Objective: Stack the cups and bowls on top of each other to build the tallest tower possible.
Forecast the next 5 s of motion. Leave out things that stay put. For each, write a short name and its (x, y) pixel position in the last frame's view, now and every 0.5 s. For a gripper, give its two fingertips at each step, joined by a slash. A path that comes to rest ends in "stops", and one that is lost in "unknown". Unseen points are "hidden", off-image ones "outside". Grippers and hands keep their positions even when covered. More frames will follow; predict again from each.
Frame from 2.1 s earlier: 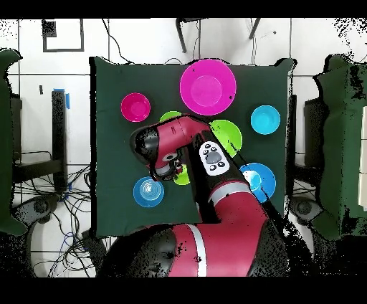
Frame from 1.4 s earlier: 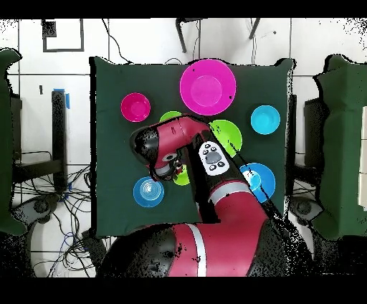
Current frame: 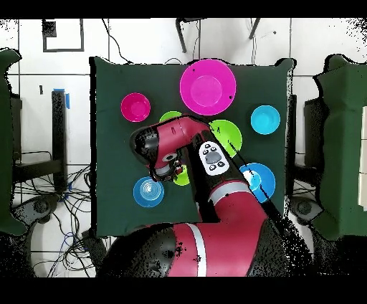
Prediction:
gripper: (173, 180)/(173, 180) (173, 180)/(173, 180) (173, 180)/(173, 180) (173, 180)/(173, 180) (173, 180)/(173, 180) (173, 180)/(173, 180) (173, 180)/(173, 180) (170, 181)/(175, 179) (166, 180)/(175, 177) stops

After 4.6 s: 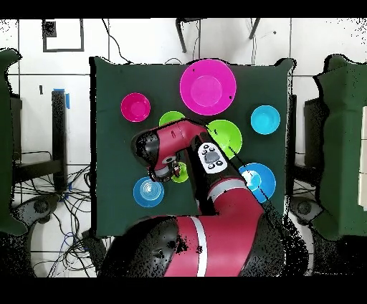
gripper: (165, 181)/(175, 177) (165, 181)/(175, 177) (165, 180)/(175, 176) (166, 179)/(177, 175) (169, 181)/(180, 177) (165, 179)/(176, 175) (155, 181)/(167, 176) (147, 188)/(158, 184) (149, 195)/(160, 191) (150, 199)/(161, 194) (148, 202)/(159, 198)

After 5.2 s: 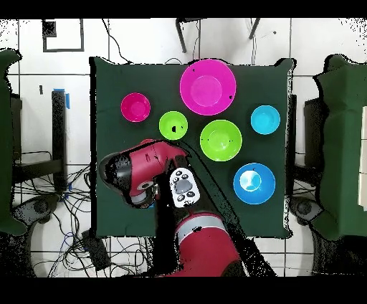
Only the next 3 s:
gripper: (148, 204)/(159, 200) (149, 207)/(160, 203) (150, 211)/(161, 207) (151, 209)/(162, 205) (153, 209)/(164, 206) (153, 210)/(164, 206) (148, 218)/(159, 214)

